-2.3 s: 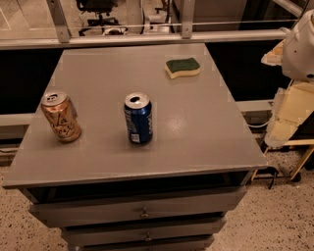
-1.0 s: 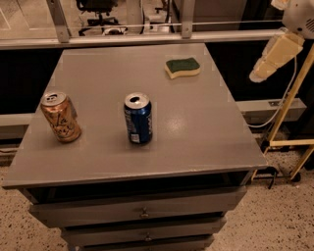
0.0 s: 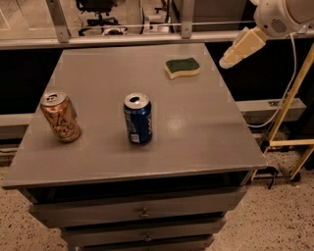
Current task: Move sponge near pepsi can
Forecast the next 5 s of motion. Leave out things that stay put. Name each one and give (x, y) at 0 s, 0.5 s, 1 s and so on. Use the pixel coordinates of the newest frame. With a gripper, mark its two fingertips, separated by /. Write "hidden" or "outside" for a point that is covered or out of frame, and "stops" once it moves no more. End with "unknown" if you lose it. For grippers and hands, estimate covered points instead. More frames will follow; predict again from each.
green and yellow sponge: (183, 68) (183, 68) (183, 68) (183, 68) (183, 68) (183, 68) (183, 68) (178, 70) (176, 70) stops
robot gripper: (223, 65)/(249, 0) (200, 67)/(233, 18) (187, 70)/(223, 31) (180, 74)/(216, 42) (174, 78)/(209, 52) (174, 82)/(206, 55) (176, 82)/(202, 60) (176, 78)/(193, 63) (176, 76)/(189, 64) stops

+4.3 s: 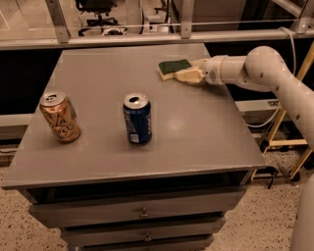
green and yellow sponge: (175, 70) (174, 69) (174, 69) (173, 61) (169, 36) (176, 40) (183, 43) (187, 46) (188, 56) (189, 73) (187, 91)
robot gripper: (176, 76)/(188, 64) (175, 75)/(188, 63) (175, 75)/(188, 63) (174, 67)/(187, 55) (172, 44)/(185, 32) (178, 47)/(192, 34) (185, 50)/(199, 37) (189, 53)/(203, 39) (190, 64)/(206, 49) (190, 82)/(208, 65) (189, 100)/(206, 82)

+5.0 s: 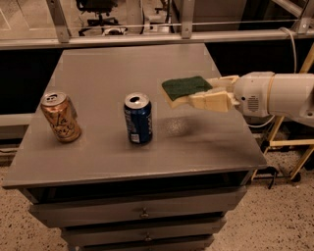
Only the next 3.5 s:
green and yellow sponge: (187, 91) (188, 100) (189, 106) (189, 110) (189, 113) (189, 116) (189, 120) (188, 123)
robot gripper: (189, 100)/(206, 82) (190, 109)/(207, 90) (191, 116)/(208, 97) (192, 121)/(209, 101) (191, 123)/(209, 104) (190, 127)/(211, 104) (188, 134)/(220, 99) (187, 137)/(227, 95)

